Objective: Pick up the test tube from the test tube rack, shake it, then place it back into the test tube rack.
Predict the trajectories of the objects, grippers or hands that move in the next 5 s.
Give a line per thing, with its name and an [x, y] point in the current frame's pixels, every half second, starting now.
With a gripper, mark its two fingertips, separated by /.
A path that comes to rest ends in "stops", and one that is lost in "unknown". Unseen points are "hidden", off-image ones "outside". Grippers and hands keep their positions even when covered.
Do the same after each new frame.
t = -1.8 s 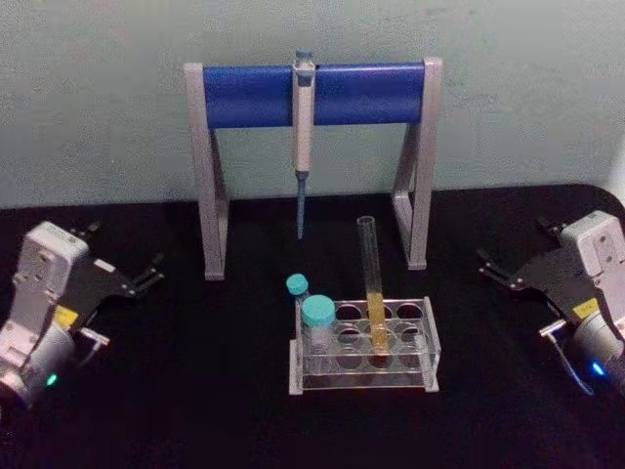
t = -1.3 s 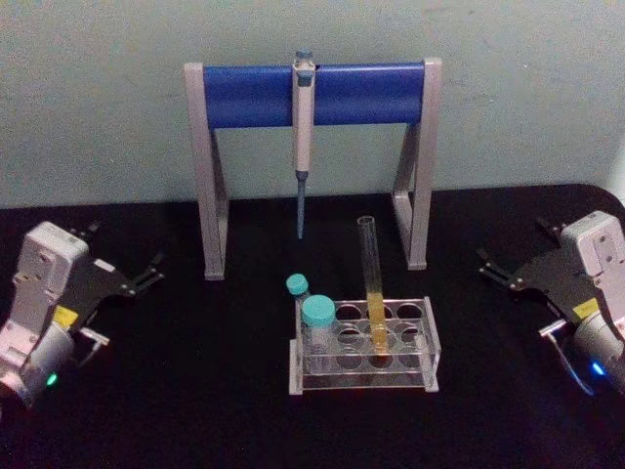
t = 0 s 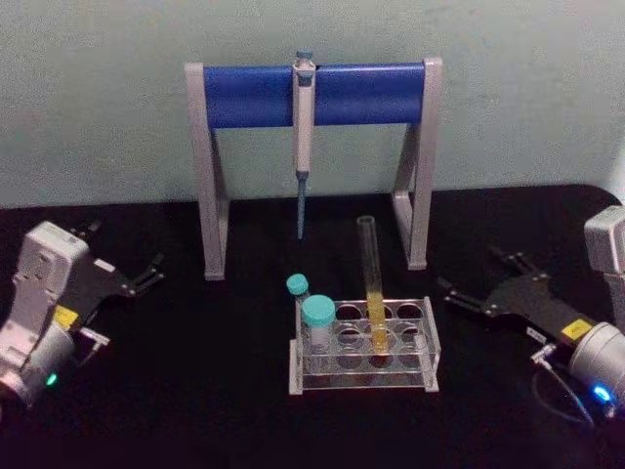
glass test tube with yellow liquid: [373, 289] [373, 289] [373, 289] [373, 289] [373, 289] [375, 285] [377, 282] [382, 266] [393, 234] [401, 206] [404, 213]
robot's right gripper: [440, 281]/[489, 251] [384, 284]/[426, 249] [355, 277]/[394, 242] [348, 286]/[385, 251] [348, 285]/[384, 252] [356, 277]/[376, 258] [364, 272]/[373, 263] [369, 259]/[379, 250] [383, 230]/[394, 221] [384, 185]/[395, 176] [412, 196]/[424, 188]

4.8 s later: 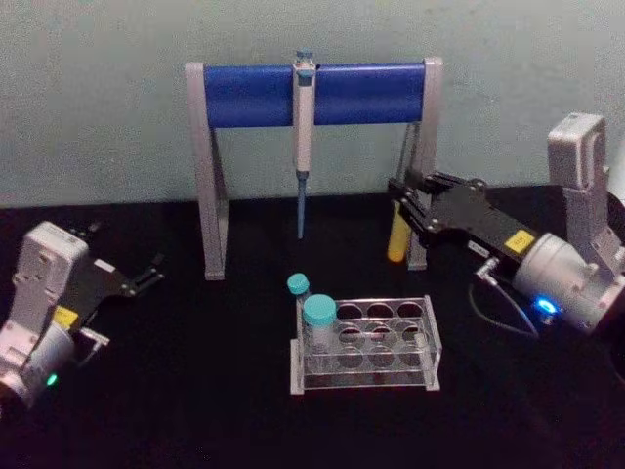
glass test tube with yellow liquid: [404, 191] [402, 245] [384, 211] [423, 220] [377, 248] [380, 229] [383, 217] [389, 238] [394, 250] [398, 228] [401, 206]
robot's right gripper: [398, 180]/[409, 171] [390, 232]/[401, 223] [374, 195]/[385, 186] [412, 207]/[423, 198] [367, 232]/[377, 222] [365, 200]/[376, 191] [374, 198]/[385, 190] [408, 201]/[420, 192] [367, 238]/[378, 228] [383, 192]/[394, 183] [391, 193]/[402, 184]

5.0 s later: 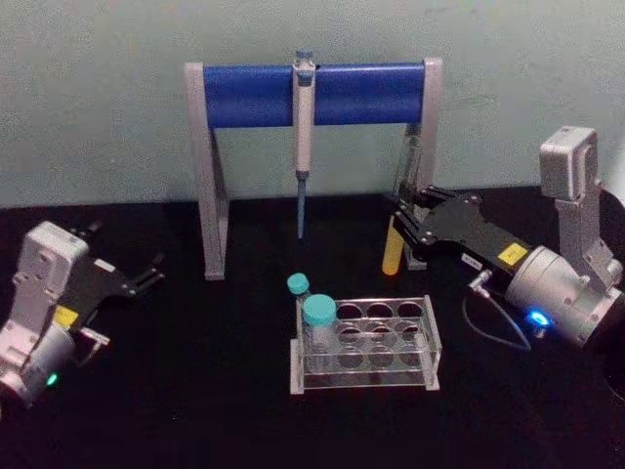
glass test tube with yellow liquid: [401, 206] [400, 212] [396, 227] [390, 248] [389, 256] [387, 269] [385, 280] [385, 289] [384, 290] [379, 287] [376, 287]
robot's right gripper: [391, 193]/[402, 184] [390, 194]/[402, 185] [386, 217]/[397, 208] [379, 234]/[389, 225] [379, 240]/[389, 231] [376, 255]/[386, 246] [375, 266]/[385, 258] [375, 272]/[385, 264] [375, 274]/[385, 266] [369, 278]/[388, 262] [360, 286]/[397, 255]

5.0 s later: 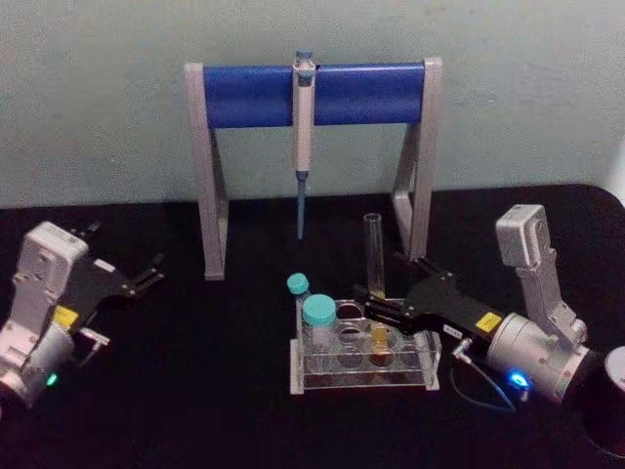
robot's right gripper: [360, 286]/[397, 255] [361, 274]/[403, 239] [430, 248]/[483, 216] [486, 306]/[544, 289] [475, 333]/[531, 317] stops

